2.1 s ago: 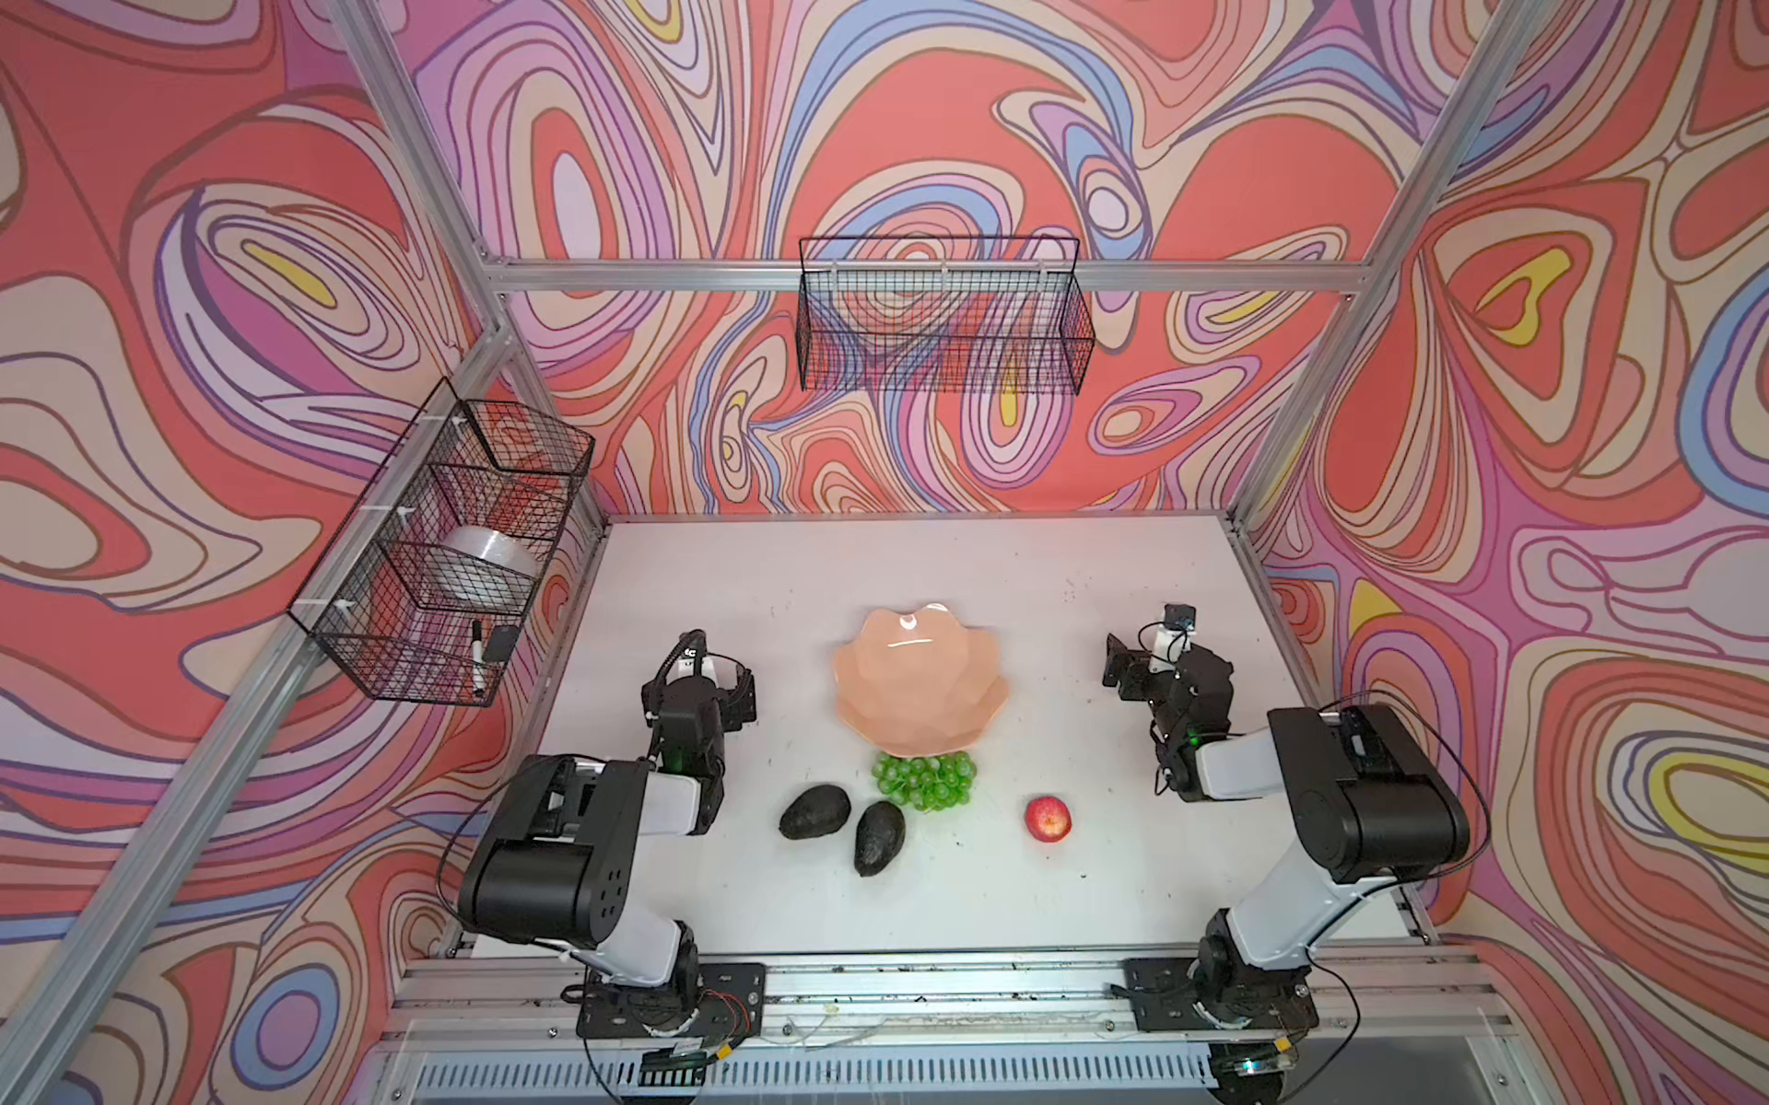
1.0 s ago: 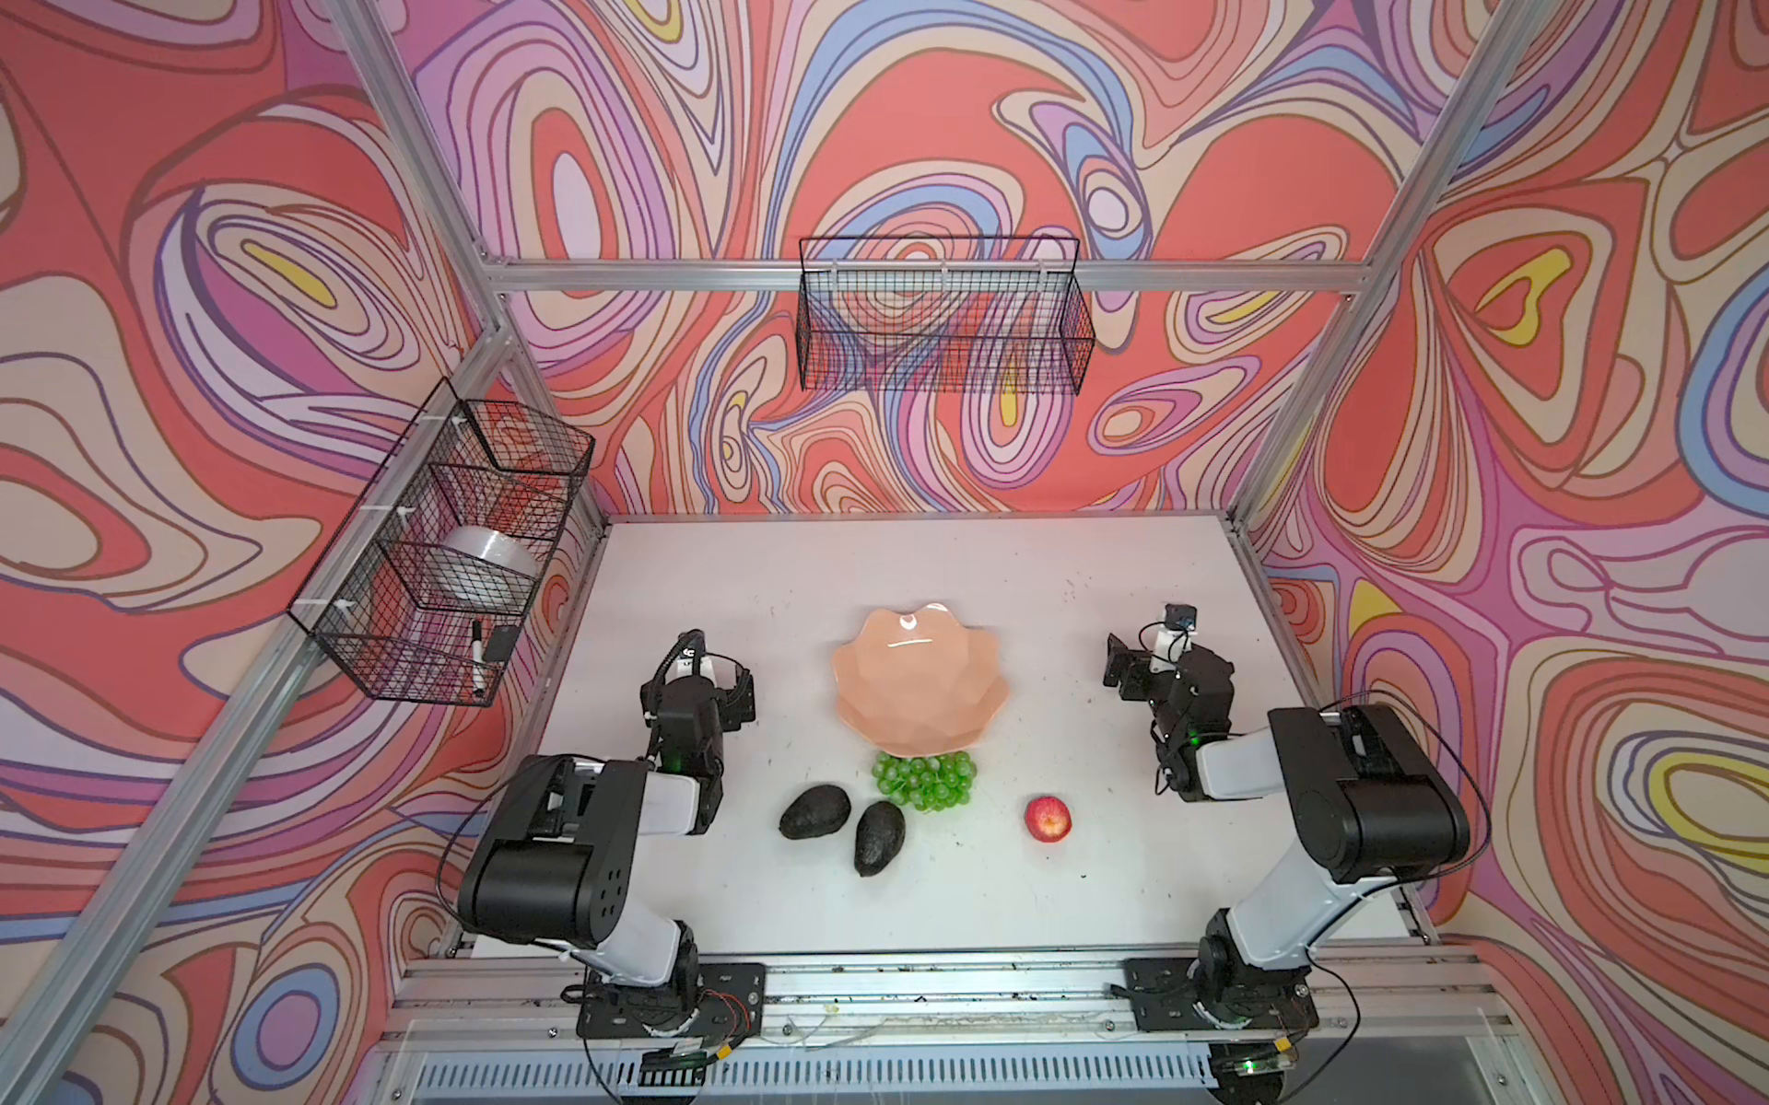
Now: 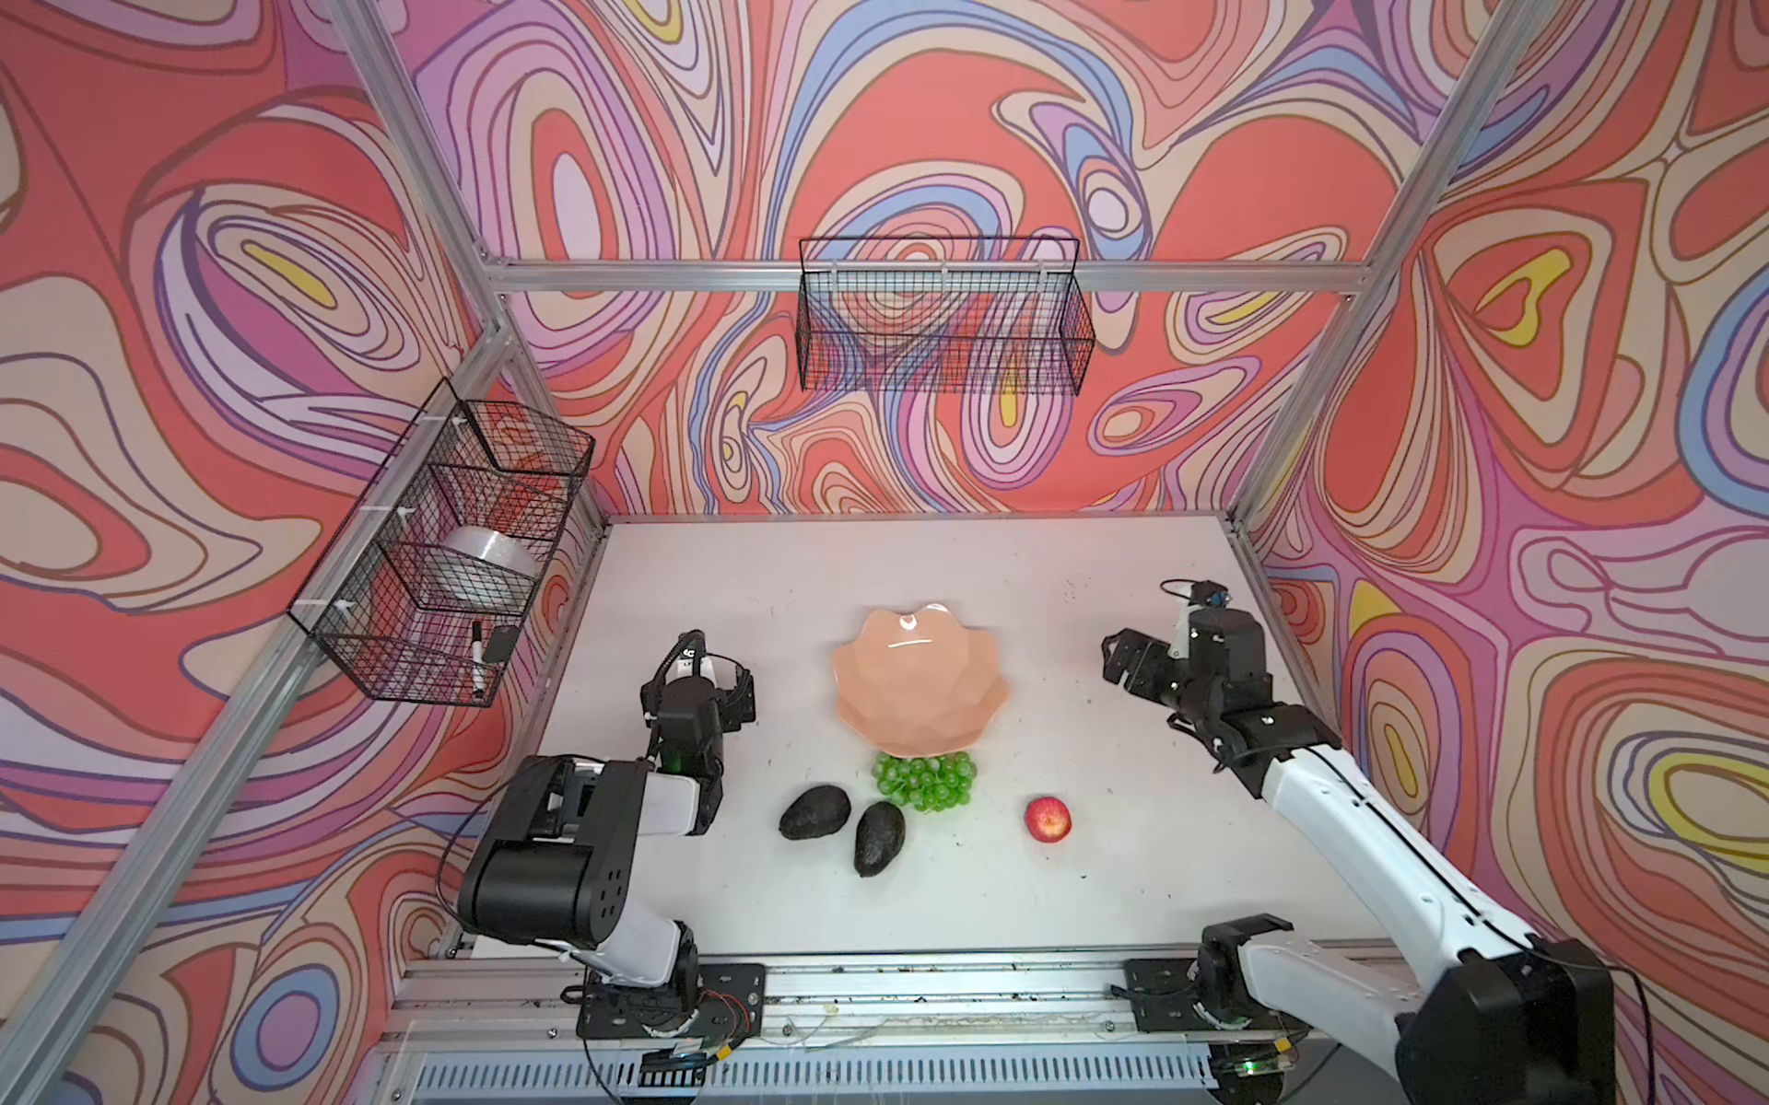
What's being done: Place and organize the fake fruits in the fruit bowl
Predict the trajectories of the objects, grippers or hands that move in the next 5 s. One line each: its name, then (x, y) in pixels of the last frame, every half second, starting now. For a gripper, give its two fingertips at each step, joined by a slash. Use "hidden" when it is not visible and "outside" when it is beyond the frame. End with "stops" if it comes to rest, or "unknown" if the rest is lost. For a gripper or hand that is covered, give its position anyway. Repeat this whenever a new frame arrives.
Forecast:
red apple: (1048, 818) (1048, 818) (1048, 818) hidden hidden hidden hidden (912, 689) stops
right gripper: (1106, 649)/(1172, 638) (1047, 780)/(1090, 748) (1014, 825)/(1038, 779) (1013, 802)/(1031, 768) (949, 716)/(961, 683) (884, 691)/(893, 657) (883, 684)/(896, 644) (877, 698)/(895, 647) (842, 855)/(854, 799) (836, 879)/(853, 818) (848, 870)/(862, 820)

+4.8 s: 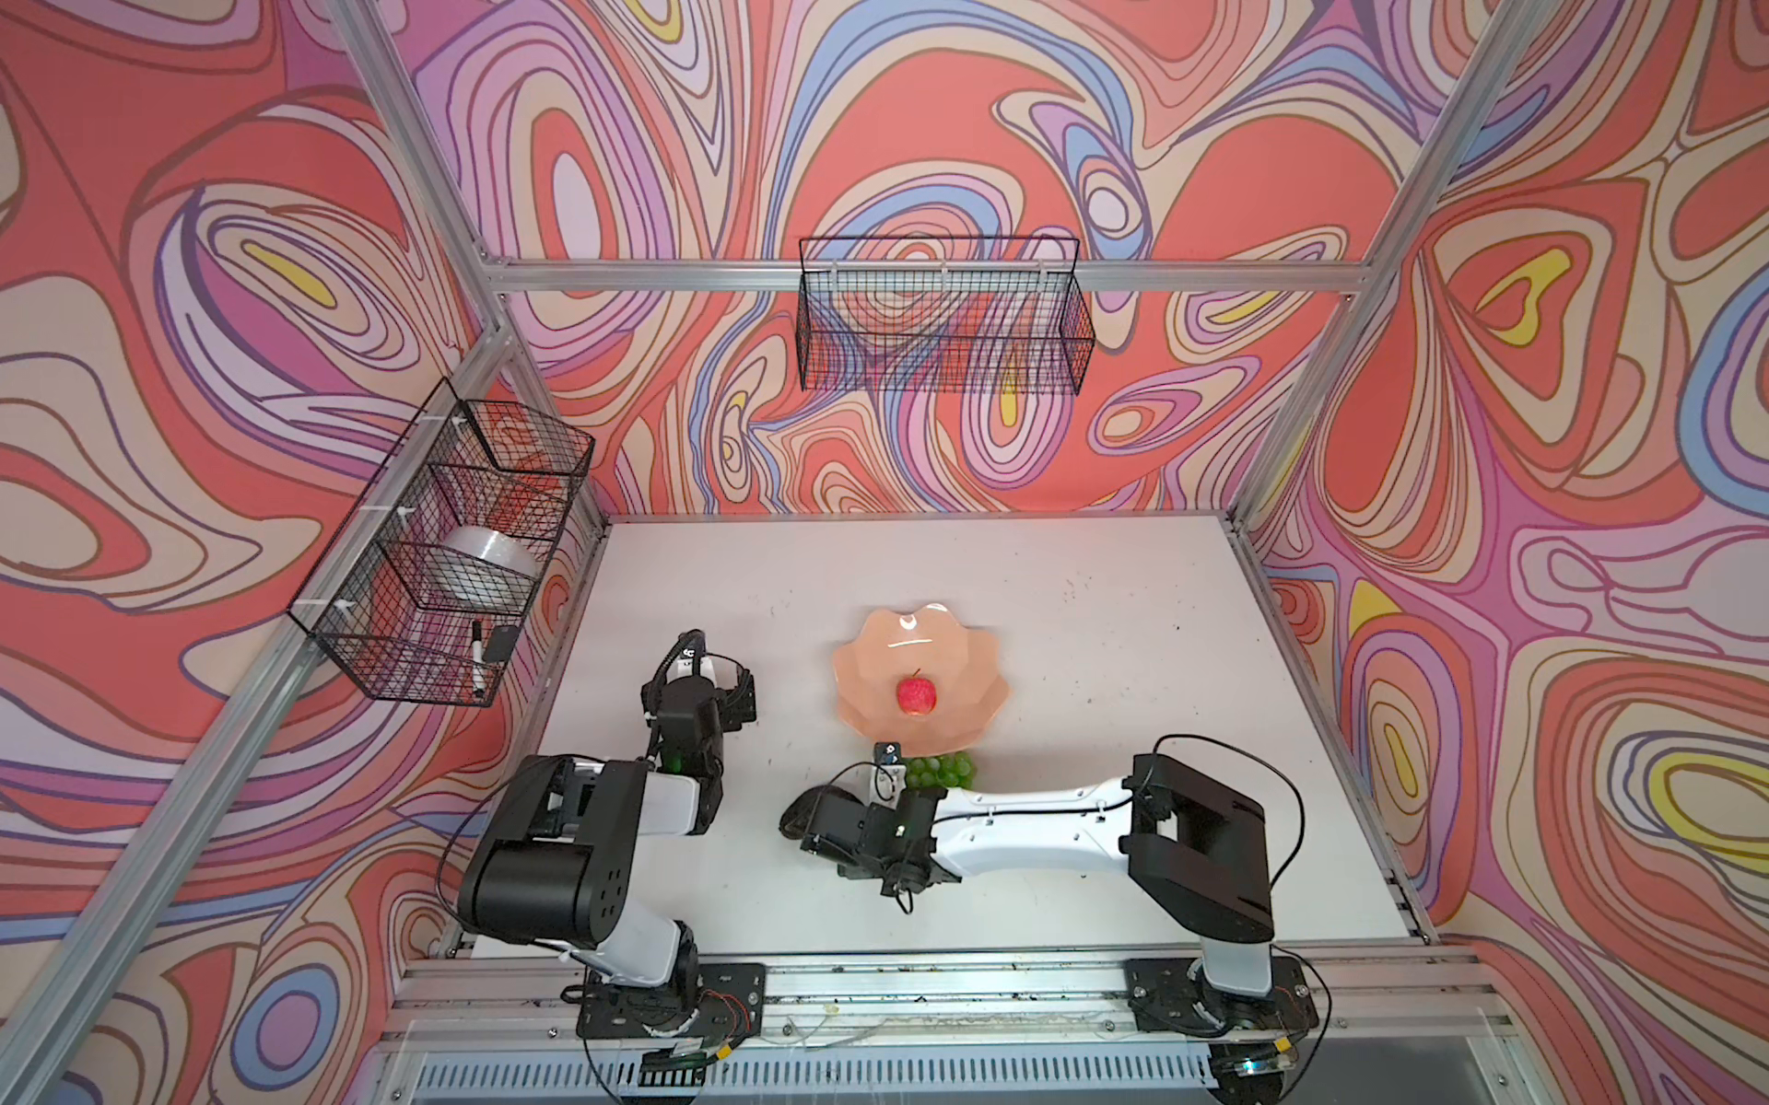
right gripper: (843, 870)/(860, 820) (869, 832)/(883, 785) (908, 761)/(922, 719) (936, 704)/(950, 666) (928, 704)/(942, 663) (924, 700)/(938, 652) (892, 730)/(908, 673) (854, 837)/(824, 779) (825, 859)/(794, 799) (821, 848)/(796, 796) (839, 845)/(811, 793)

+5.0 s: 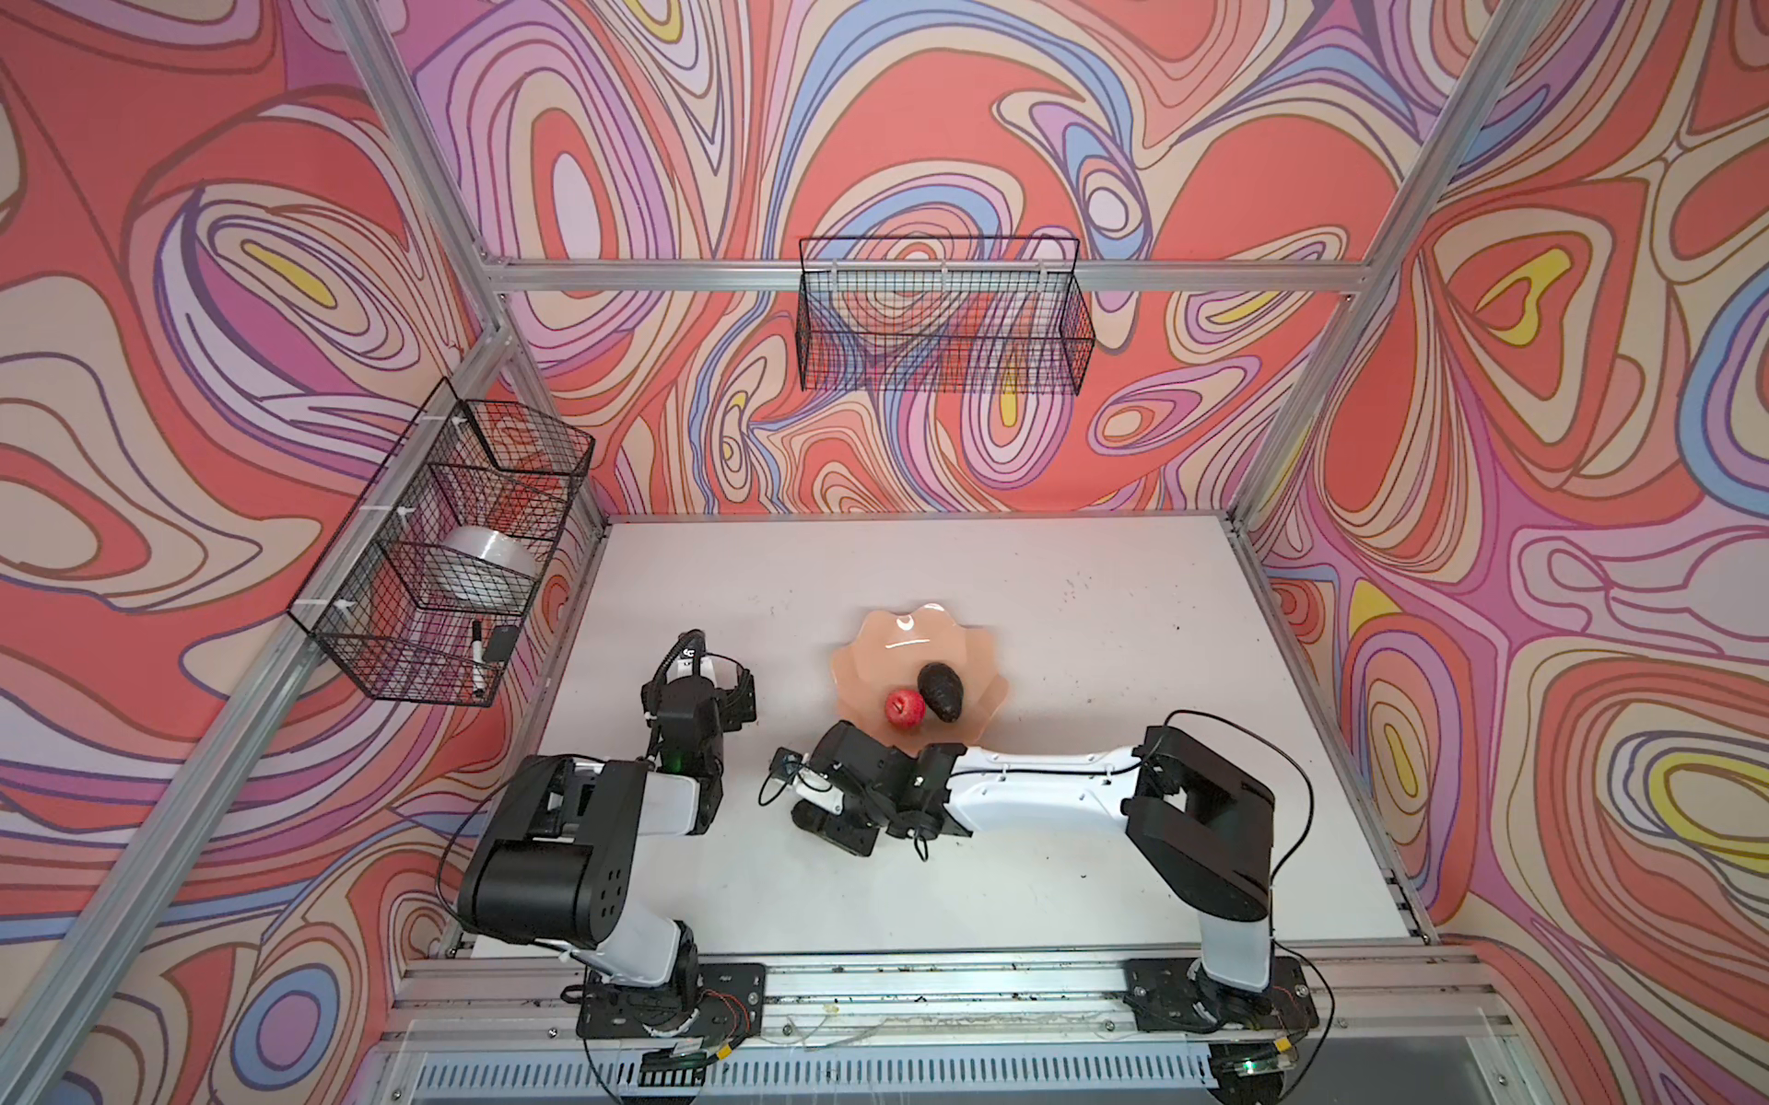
dark avocado: (824, 812) (875, 694) (904, 655) stops
green grape bunch: hidden (923, 779) (923, 779) (923, 779) (923, 779) (923, 779) (923, 779) (923, 779) (917, 780) (906, 789) (895, 812)
right gripper: (840, 845)/(813, 793) (886, 725)/(869, 673) (907, 680)/(895, 633) (907, 677)/(893, 630) (909, 682)/(893, 627) (941, 682)/(930, 627) (968, 782)/(950, 723) (965, 833)/(943, 767) (949, 830)/(926, 763) (931, 847)/(905, 776) (909, 880)/(882, 808)

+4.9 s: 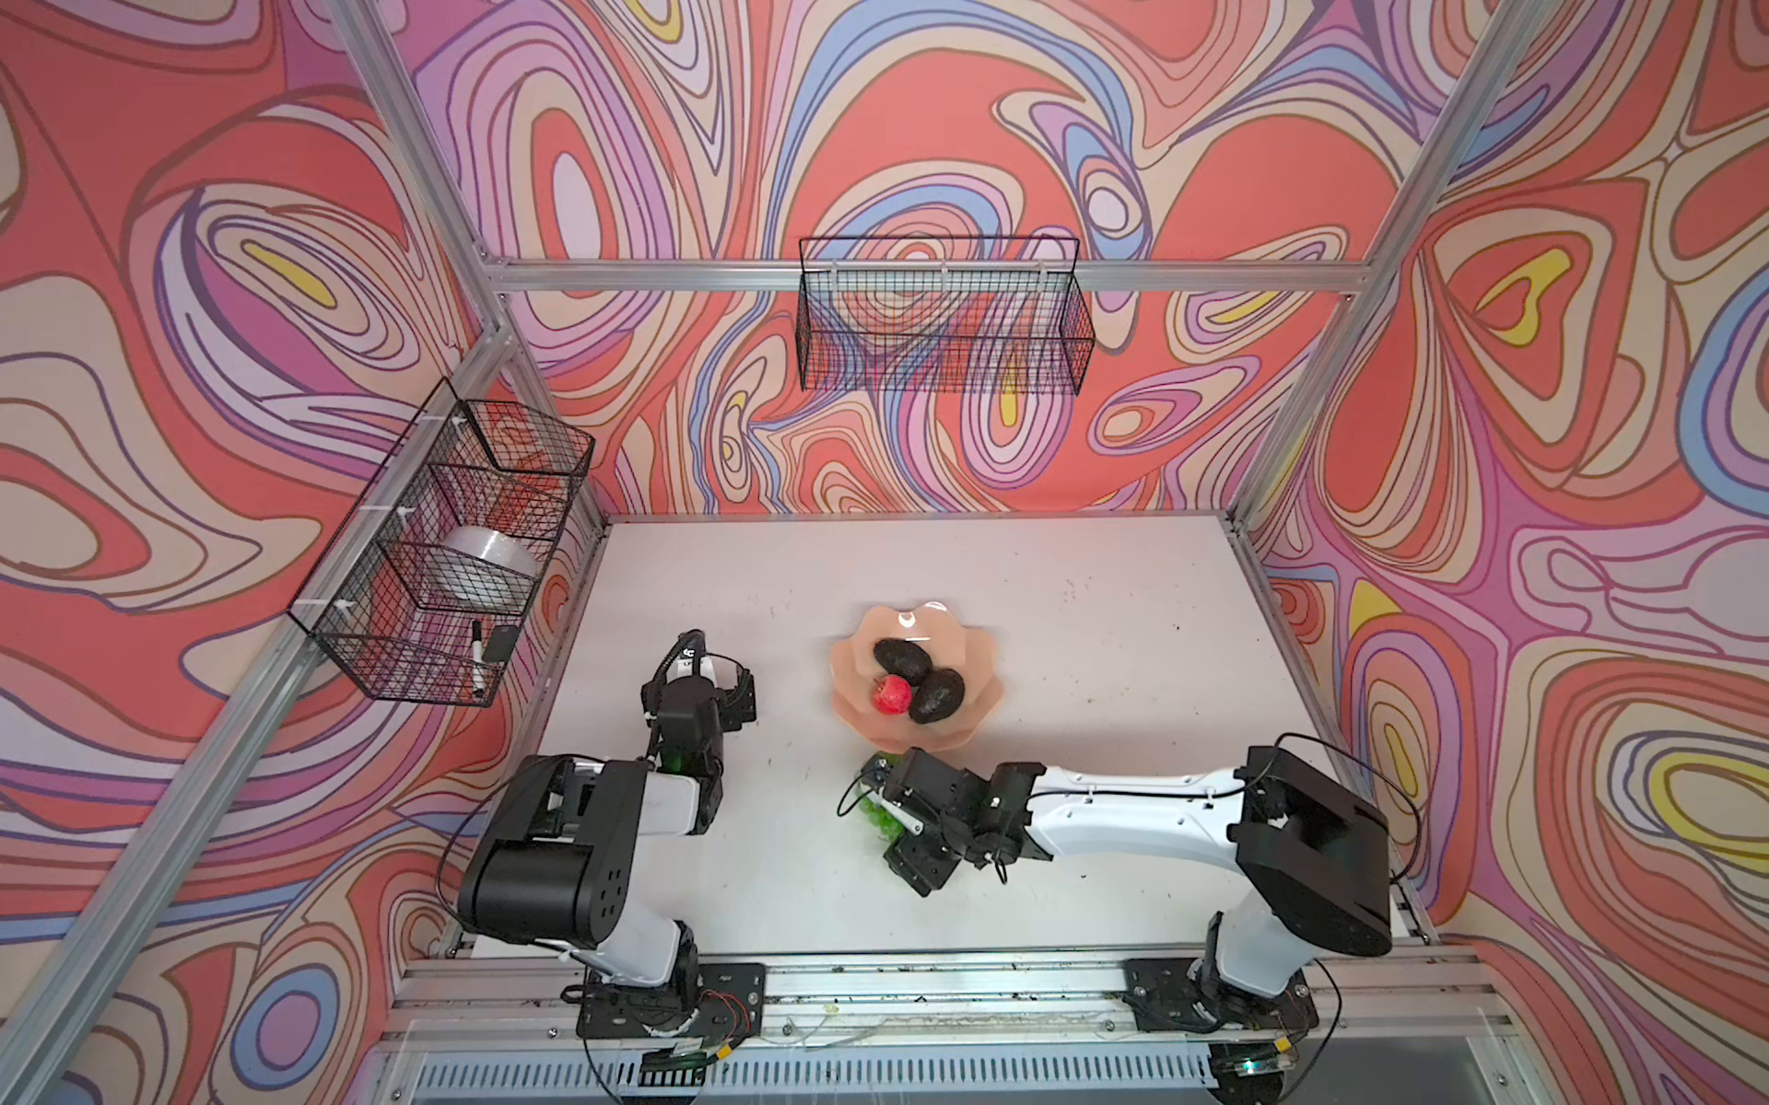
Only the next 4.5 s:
green grape bunch: (895, 812) (891, 812) (890, 801) (884, 776) (872, 720) (884, 694) stops
right gripper: (912, 884)/(884, 809) (896, 863)/(873, 800) (897, 846)/(874, 787) (894, 822)/(871, 763) (876, 765)/(860, 706) (877, 708)/(863, 656) (887, 722)/(873, 667) (997, 693)/(1024, 665) (1106, 658)/(1177, 664) (1128, 666)/(1205, 674)

